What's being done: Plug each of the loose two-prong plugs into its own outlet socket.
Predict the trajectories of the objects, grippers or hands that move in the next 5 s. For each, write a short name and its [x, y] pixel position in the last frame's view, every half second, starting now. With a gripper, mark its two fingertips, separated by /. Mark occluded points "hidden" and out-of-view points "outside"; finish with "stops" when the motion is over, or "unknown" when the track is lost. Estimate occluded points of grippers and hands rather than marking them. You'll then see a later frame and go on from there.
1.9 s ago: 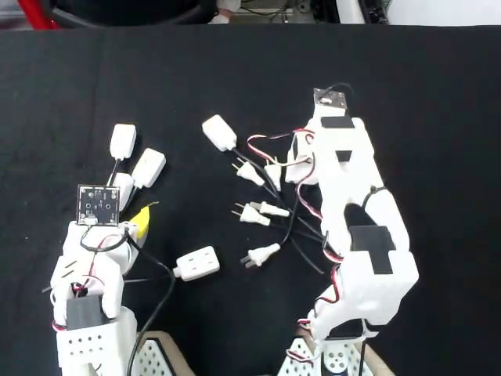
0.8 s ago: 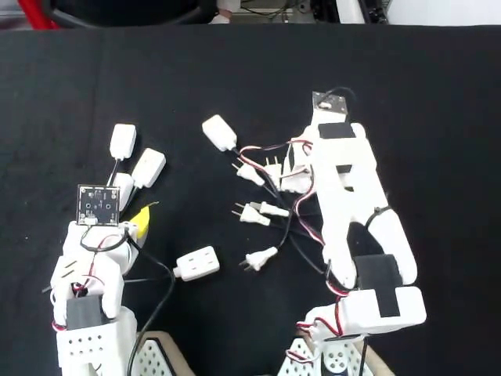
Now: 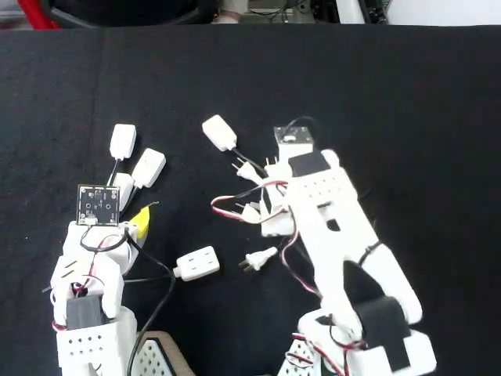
white two-prong plug with black cord: [261, 258] [259, 260] [260, 240] [259, 238] [258, 236] [258, 234] [258, 234] [258, 234] hidden hidden hidden
left gripper: [125, 205]/[148, 207] [125, 205]/[148, 207] [125, 205]/[148, 207] [127, 207]/[146, 209] [130, 209]/[145, 211] [133, 212]/[145, 214] [142, 221]/[152, 223] [146, 224]/[157, 227] stops
right gripper: [277, 230]/[296, 228] [264, 252]/[281, 252] [261, 237]/[276, 241] [262, 234]/[277, 238] [263, 231]/[279, 235] [264, 229]/[281, 232] [267, 229]/[284, 231] [269, 235]/[287, 238] [267, 239]/[285, 244] [263, 237]/[280, 246] [260, 237]/[275, 247]

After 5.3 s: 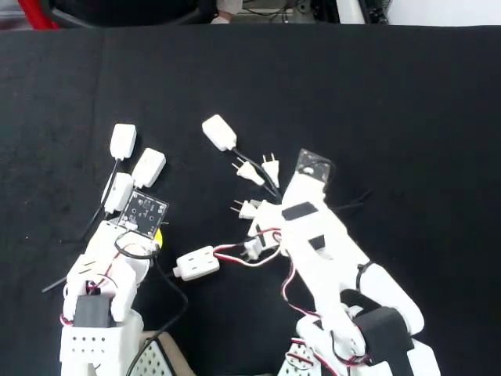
white two-prong plug with black cord: [258, 246] [259, 249] [260, 253] [268, 277] [268, 277] [268, 277] [268, 277] [271, 273] [275, 269] stops
right gripper: [258, 237]/[271, 247] [257, 241]/[270, 248] [256, 245]/[270, 249] [261, 254]/[278, 254] [261, 258]/[282, 255] [261, 260]/[281, 257] [260, 263]/[280, 259] [263, 260]/[281, 257] [267, 256]/[282, 255] [268, 259]/[280, 258] [268, 261]/[280, 260]

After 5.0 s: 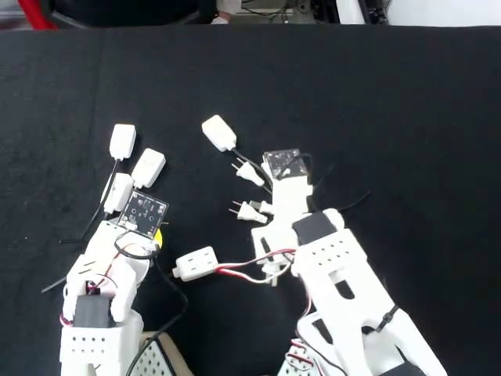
white two-prong plug with black cord: [274, 267] [272, 272] [270, 276] [268, 280] [268, 280] hidden hidden hidden hidden hidden hidden
right gripper: [268, 261]/[280, 260] [265, 266]/[278, 264] [263, 270]/[275, 268] [261, 274]/[273, 271] [261, 274]/[273, 271] [262, 271]/[274, 268] [263, 268]/[274, 264] [262, 263]/[274, 259] [257, 255]/[269, 251] [256, 251]/[268, 248] [257, 248]/[269, 245]

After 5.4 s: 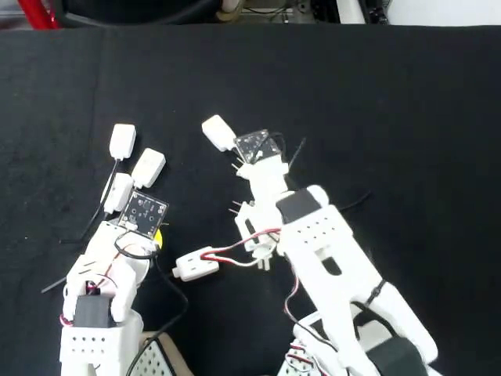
white two-prong plug with black cord: [263, 251] [261, 252] [261, 255] [265, 257] hidden hidden [266, 267] [265, 266] hidden hidden hidden
right gripper: [258, 246]/[269, 243] [255, 248]/[267, 244] [256, 250]/[268, 247] [259, 252]/[271, 249] [267, 252]/[279, 249] [265, 256]/[277, 252] [261, 261]/[273, 258] [260, 260]/[272, 257] [261, 259]/[273, 256] [264, 258]/[276, 255] [266, 256]/[278, 253]

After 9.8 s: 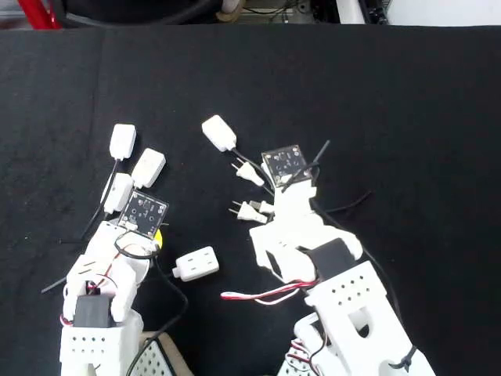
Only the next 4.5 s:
white two-prong plug with black cord: hidden hidden hidden hidden hidden hidden hidden hidden [211, 214] [205, 223]
left gripper: [146, 223]/[159, 227] [146, 223]/[159, 227] [146, 223]/[159, 227] [146, 223]/[159, 227] [146, 223]/[159, 227] [156, 217]/[169, 222] [171, 209]/[183, 215] [187, 206]/[197, 213] [196, 204]/[205, 210] [183, 194]/[193, 197]
right gripper: [268, 251]/[279, 249] [268, 250]/[279, 248] [267, 251]/[279, 249] [267, 250]/[279, 249] [267, 250]/[279, 248] [263, 233]/[274, 234] [255, 218]/[266, 220] [227, 210]/[237, 208] [201, 208]/[210, 202] [206, 218]/[213, 213]

